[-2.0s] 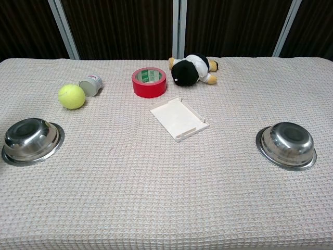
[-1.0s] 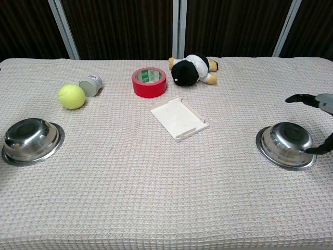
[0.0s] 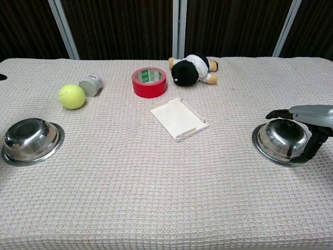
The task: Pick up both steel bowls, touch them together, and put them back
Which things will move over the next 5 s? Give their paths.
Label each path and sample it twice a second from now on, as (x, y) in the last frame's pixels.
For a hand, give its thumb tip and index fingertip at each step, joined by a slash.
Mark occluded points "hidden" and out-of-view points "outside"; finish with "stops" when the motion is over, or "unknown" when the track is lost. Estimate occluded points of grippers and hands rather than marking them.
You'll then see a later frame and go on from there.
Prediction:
steel bowl: (33, 142) (33, 142) (33, 142) (33, 142) (33, 142) (33, 142) (33, 142) (33, 142) (38, 143) (46, 135) (59, 69)
steel bowl: (282, 143) (281, 143) (275, 131) (281, 77) (298, 31) (263, 22) (253, 27) (253, 28) (251, 30) (250, 29) (243, 32)
left robot hand: (0, 142)/(7, 78) (0, 145)/(9, 82) (0, 145)/(8, 81) (5, 142)/(24, 76) (30, 141)/(50, 78) (58, 136)/(80, 78) (36, 151)/(63, 99) (22, 162)/(52, 119) (24, 159)/(58, 125) (41, 152)/(65, 115) (62, 89)/(64, 37)
right robot hand: (290, 160)/(265, 118) (286, 158)/(263, 122) (279, 146)/(263, 107) (277, 90)/(285, 51) (314, 32)/(318, 0) (287, 17)/(286, 0) (272, 22)/(276, 0) (267, 26)/(273, 2) (265, 29)/(271, 4) (264, 29)/(270, 4) (257, 32)/(263, 7)

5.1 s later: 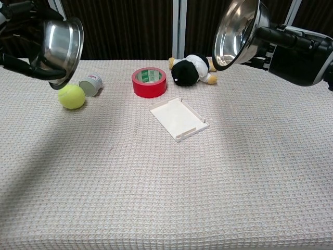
steel bowl: (62, 53) (84, 33) (102, 27) (112, 24) (108, 18) (108, 20) (66, 30) (48, 75) (50, 115) (55, 127) (53, 130)
steel bowl: (241, 33) (218, 36) (180, 33) (146, 27) (143, 21) (146, 24) (187, 32) (248, 68) (299, 109) (299, 125) (293, 129)
left robot hand: (66, 74)/(63, 19) (93, 49)/(86, 2) (113, 39)/(105, 0) (122, 36)/(114, 0) (118, 31)/(109, 0) (119, 33)/(109, 0) (74, 49)/(67, 0) (48, 96)/(58, 48) (43, 140)/(71, 98) (45, 147)/(77, 111) (41, 150)/(77, 111)
right robot hand: (255, 33)/(262, 8) (232, 36)/(237, 11) (192, 31)/(197, 9) (156, 23)/(162, 3) (154, 18)/(161, 0) (150, 19)/(158, 2) (195, 33)/(199, 12) (257, 77)/(249, 46) (310, 122)/(287, 86) (307, 138)/(288, 101) (302, 143)/(283, 101)

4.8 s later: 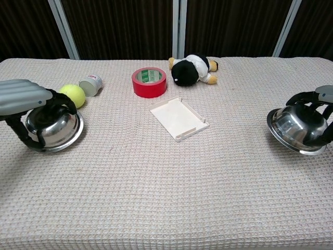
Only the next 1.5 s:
steel bowl: (54, 128) (51, 133) (49, 135) (48, 136)
steel bowl: (297, 129) (289, 130) (285, 136) (282, 140)
left robot hand: (43, 146)/(76, 113) (38, 153)/(79, 110) (25, 144)/(61, 92) (16, 136)/(49, 80)
right robot hand: (304, 143)/(286, 105) (299, 144)/(279, 97) (314, 135)/(298, 82) (325, 128)/(311, 71)

